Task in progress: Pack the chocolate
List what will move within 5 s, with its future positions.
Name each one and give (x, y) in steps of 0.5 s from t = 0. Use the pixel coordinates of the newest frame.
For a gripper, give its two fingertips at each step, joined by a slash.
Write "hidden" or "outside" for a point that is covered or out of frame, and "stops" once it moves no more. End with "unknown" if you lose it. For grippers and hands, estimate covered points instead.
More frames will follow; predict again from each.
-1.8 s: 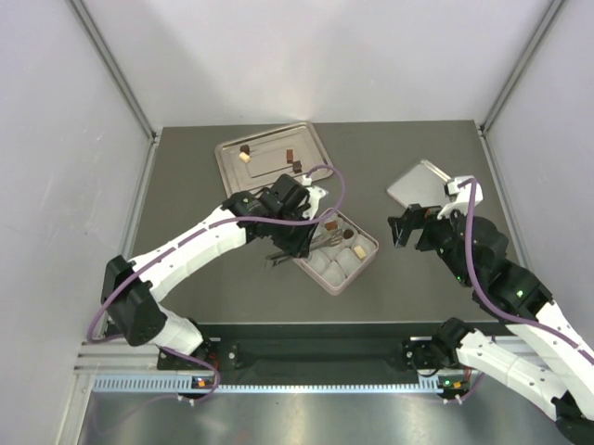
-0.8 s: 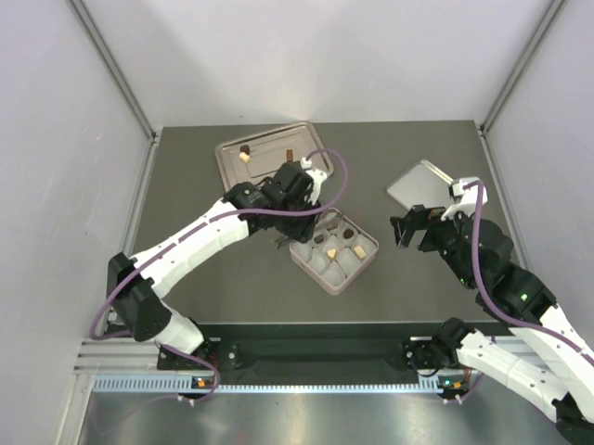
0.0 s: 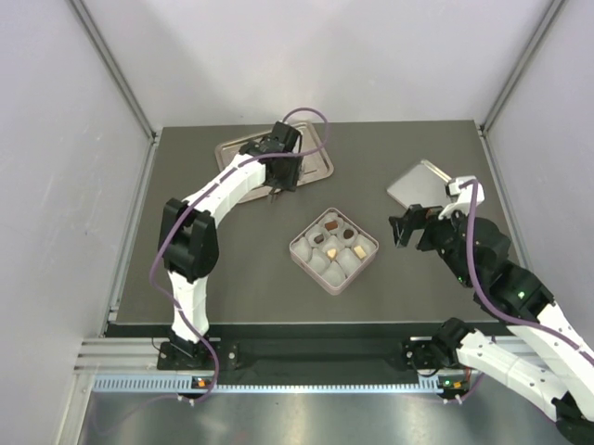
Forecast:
metal tongs: (284, 178) (284, 184) (284, 186) (284, 183) (285, 172) (304, 219) (312, 245) (313, 258) (321, 232) (303, 194) (281, 173)
dark square chocolate: hidden hidden hidden hidden (300, 152) (331, 204) (344, 235) (347, 253) (347, 264) stops
robot's left gripper: (278, 187)/(291, 190) (275, 188)/(288, 191) (276, 188)/(287, 190) (277, 185)/(287, 187) (279, 178)/(288, 179) (302, 219)/(310, 223) (305, 257)/(312, 262) (307, 261)/(316, 267) (313, 247)/(324, 254) (294, 188)/(308, 193) (275, 180)/(288, 182)

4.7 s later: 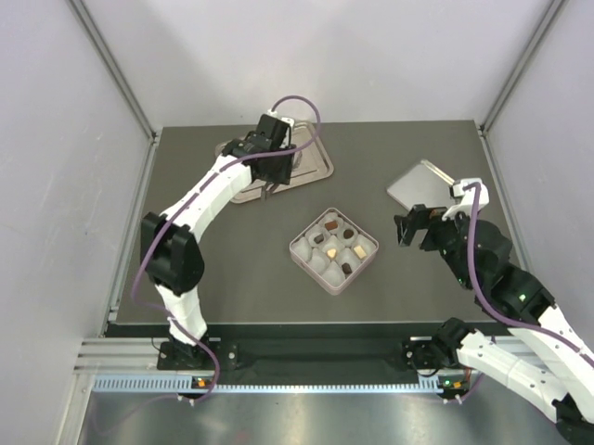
metal tongs: (282, 172) (281, 174) (281, 176) (281, 177) (283, 176) (295, 211) (303, 254) (302, 258) (302, 247) (302, 237) (271, 198)
brown rectangular chocolate: hidden hidden hidden hidden (300, 154) (319, 192) (336, 239) (336, 256) (336, 265) (337, 275) (337, 277)
robot's left gripper: (274, 178)/(287, 180) (275, 180)/(287, 182) (274, 178)/(286, 179) (277, 179)/(285, 180) (276, 174)/(285, 175) (295, 220)/(303, 223) (298, 260)/(305, 265) (298, 271)/(305, 276) (296, 276)/(305, 281) (297, 255)/(308, 262) (265, 190)/(280, 192)

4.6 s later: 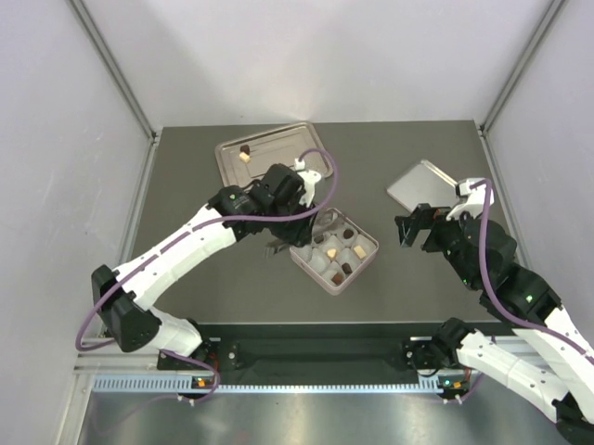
metal tongs: (303, 234) (259, 184) (248, 176) (246, 173) (245, 175) (244, 175) (242, 170) (242, 174) (241, 178) (242, 177) (259, 192)
robot's left gripper: (298, 235)/(310, 242) (250, 186)/(264, 186) (244, 184)/(257, 183) (237, 178)/(251, 176) (239, 179)/(250, 177) (240, 180)/(249, 179) (239, 178)/(248, 177) (236, 183)/(248, 182) (237, 190)/(249, 189) (238, 187)/(246, 187) (252, 190)/(260, 191)

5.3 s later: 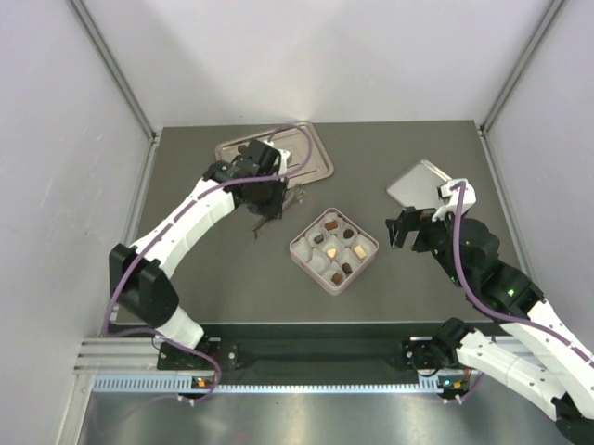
metal tongs: (278, 211) (287, 246) (287, 266) (287, 266) (290, 247) (270, 191) (247, 168) (244, 166) (243, 170) (242, 168) (246, 174)
white chocolate piece: (299, 194) (319, 228) (317, 252) (317, 262) stops
robot's left gripper: (272, 215)/(280, 217) (283, 246)/(291, 249) (282, 270)/(290, 274) (281, 269)/(291, 274) (284, 253)/(295, 258) (265, 192)/(278, 195) (239, 172)/(253, 171) (234, 173)/(248, 171) (236, 172)/(248, 171) (236, 174)/(246, 173) (241, 179)/(250, 179)
robot's right gripper: (388, 219)/(424, 214) (390, 221)/(426, 216) (396, 218)/(433, 214) (399, 218)/(436, 215) (400, 218)/(437, 215) (402, 219)/(439, 216) (397, 221)/(434, 217) (394, 221)/(431, 216) stops

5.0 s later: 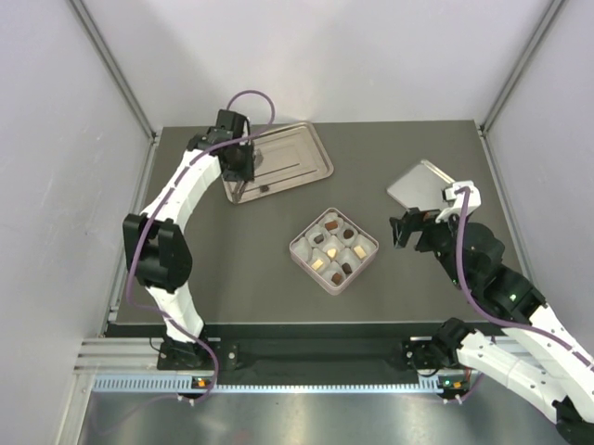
metal tongs: (247, 175) (259, 211) (272, 248) (271, 254) (272, 254) (273, 240) (244, 204) (203, 189) (191, 204) (196, 222) (199, 229)
dark rounded chocolate: hidden hidden (302, 235) (301, 242) (302, 248) (301, 254) stops
robot's left gripper: (243, 181)/(253, 181) (275, 226)/(284, 230) (267, 251)/(276, 255) (266, 256)/(275, 260) (265, 257)/(277, 262) (267, 243)/(278, 248) (250, 205)/(265, 207) (196, 195)/(211, 191) (185, 215)/(199, 210) (187, 232)/(208, 224) (190, 238)/(212, 227)

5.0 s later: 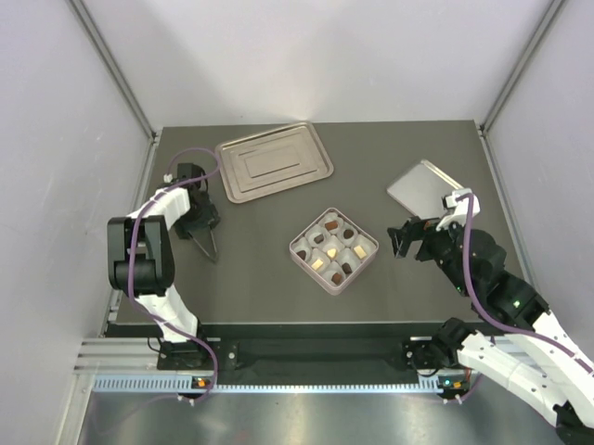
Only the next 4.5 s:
square tin lid: (426, 192) (426, 192) (426, 192) (426, 192) (426, 192) (426, 186) (420, 153) (388, 106) (358, 82) (348, 79)
robot's left gripper: (190, 238)/(212, 227) (188, 234)/(215, 221) (222, 207)/(245, 196) (241, 221)/(261, 213) (242, 221)/(262, 214) (243, 221)/(264, 214) (249, 194)/(266, 188) (269, 149)/(271, 143) (311, 134)/(303, 120) (341, 109)/(328, 96)
robot's right gripper: (390, 227)/(425, 222) (379, 220)/(415, 216) (396, 176)/(415, 181) (396, 167)/(408, 172) (394, 177)/(404, 182) (395, 180)/(395, 180) (401, 144)/(401, 144) (373, 116)/(373, 116) (356, 89)/(356, 89) (350, 89)/(350, 89)

